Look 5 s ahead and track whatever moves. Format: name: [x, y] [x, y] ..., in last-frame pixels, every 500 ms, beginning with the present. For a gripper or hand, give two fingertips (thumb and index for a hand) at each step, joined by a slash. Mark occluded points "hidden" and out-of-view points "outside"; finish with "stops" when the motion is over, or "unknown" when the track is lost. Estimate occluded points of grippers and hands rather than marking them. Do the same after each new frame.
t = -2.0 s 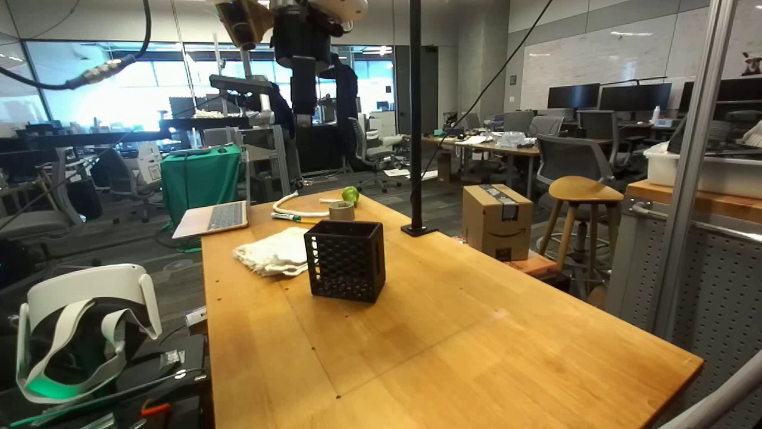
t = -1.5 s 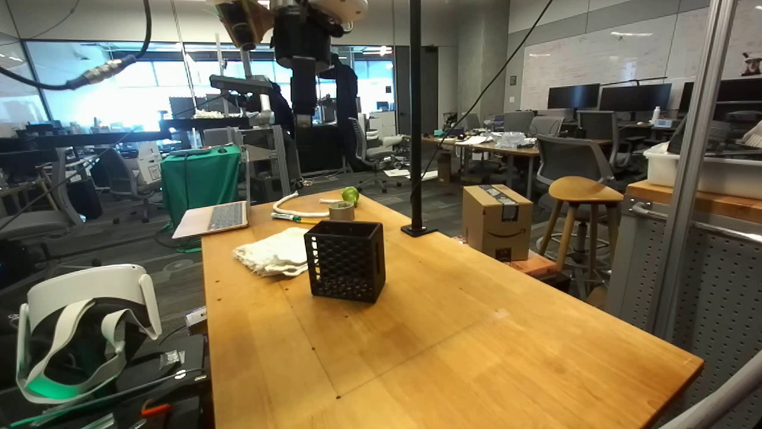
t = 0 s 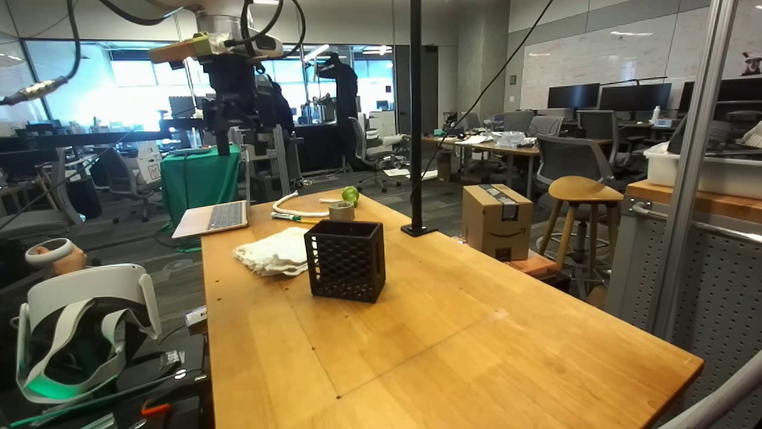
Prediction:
white towel: [276, 251] [276, 251] [276, 251] [276, 251] [276, 251] [276, 251] [276, 251] [276, 251] [271, 253] [265, 255] [260, 253]
human hand: [62, 253]/[83, 255] [51, 256]/[69, 252] outside outside [12, 305]/[23, 304] [7, 332]/[18, 333] [8, 365]/[17, 362] outside outside outside outside
gripper: [262, 155]/[227, 156] [267, 166]/[224, 168] [276, 168]/[230, 172] [274, 169]/[228, 174] [272, 170]/[232, 177] [273, 193]/[240, 202] [287, 210]/[261, 222] [302, 232]/[277, 243] [299, 252]/[270, 259] [280, 259]/[264, 262] [264, 256]/[263, 256]

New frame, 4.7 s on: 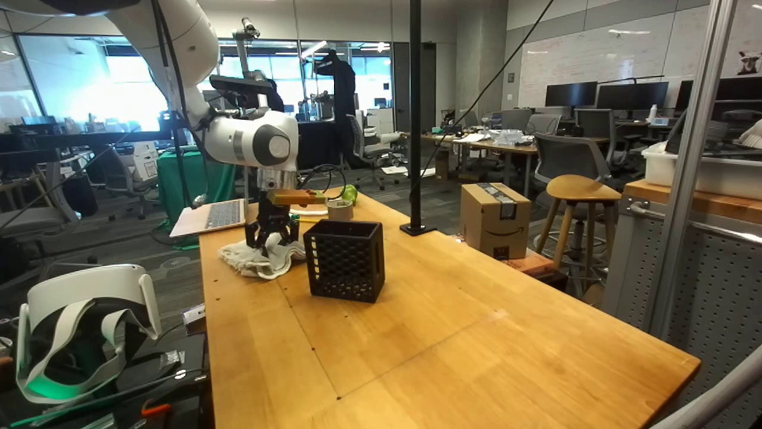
white towel: [263, 256] [264, 247] [292, 216] [328, 186] [338, 195] [345, 206] [340, 222] [329, 227] [331, 226] [337, 227] [341, 232]
gripper: [276, 259]/[265, 260] [262, 251]/[262, 251] [289, 207]/[288, 207] [331, 172]/[330, 172] [342, 179]/[340, 179] [347, 200]/[345, 200] [337, 219]/[335, 219] [317, 233]/[315, 233] [323, 230]/[321, 230] [328, 229]/[326, 229] [331, 243]/[329, 243]

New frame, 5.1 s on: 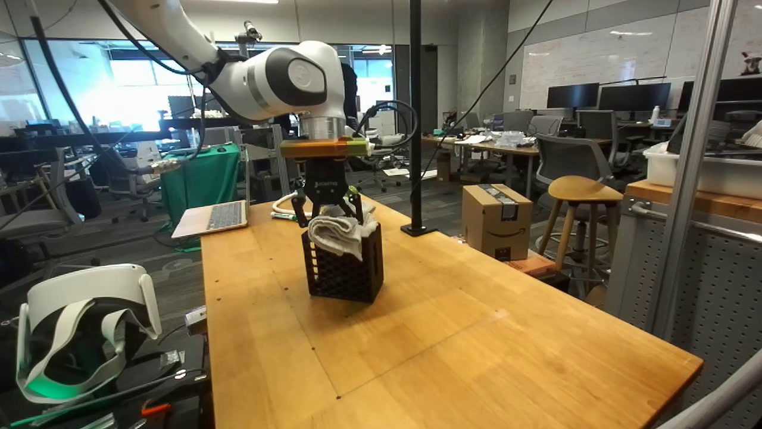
white towel: [342, 232] [343, 232] [344, 229] [344, 229] [344, 229] [344, 229] [343, 226] [341, 224] [336, 222] [330, 221] [326, 217]
black perforated basket: [343, 261] [344, 261] [345, 259] [345, 259] [345, 259] [345, 259] [346, 258] [346, 257] [341, 255] [335, 253] [330, 251]
gripper: [331, 244]/[329, 244] [339, 239]/[320, 240] [345, 197]/[304, 201] [332, 196]/[312, 199] [332, 204]/[331, 204] [335, 213]/[333, 213] [337, 226]/[335, 226] [336, 243]/[335, 243] [334, 247]/[333, 248] [325, 240]/[324, 240] [315, 219]/[313, 220]

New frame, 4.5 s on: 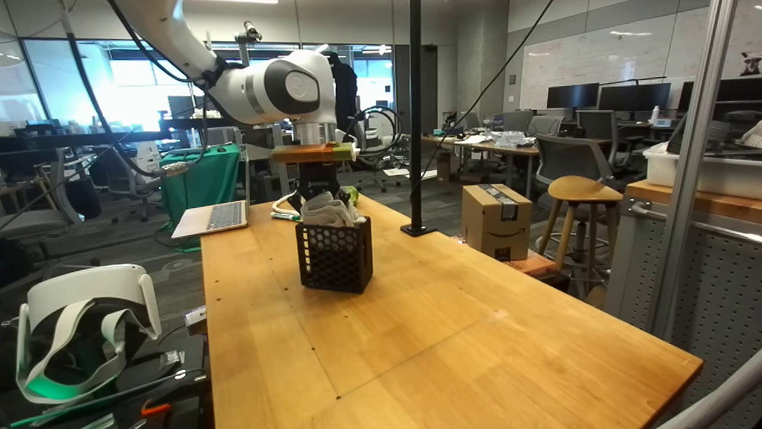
gripper: [324, 239]/[322, 239] [315, 218]/[313, 218] [314, 196]/[312, 196] [316, 172]/[314, 172] [307, 199]/[305, 199] [300, 213]/[299, 213] [304, 215]/[303, 215] [309, 215]/[307, 215] [313, 230]/[312, 230] stops

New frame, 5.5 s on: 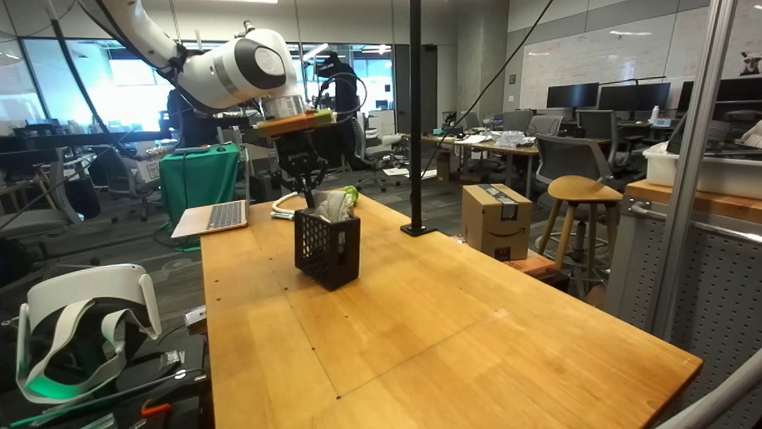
white towel: [330, 222] [326, 222] [323, 223] [319, 224] [319, 224] [319, 224] [317, 224] [313, 225] [312, 226] [312, 230] [310, 236]
gripper: [313, 206]/[312, 206] [305, 182]/[303, 183] [322, 178]/[321, 179] [344, 194]/[343, 194] [352, 192]/[351, 192] [344, 185]/[342, 186] [326, 206]/[325, 206] [310, 199]/[309, 200] [305, 198]/[304, 199] [302, 209]/[301, 210] [300, 227]/[299, 228]

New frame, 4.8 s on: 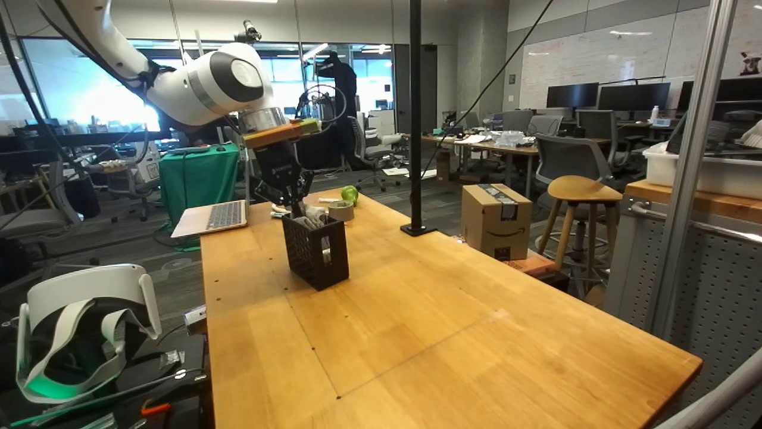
gripper: [301, 219]/[300, 219] [298, 237]/[297, 237] [298, 237]/[296, 238] [296, 204]/[294, 204] [303, 193]/[301, 193] [297, 210]/[296, 210] [304, 208]/[303, 208] [312, 209]/[311, 209] [305, 199]/[302, 200] [297, 191]/[271, 195] [261, 197]/[258, 197]

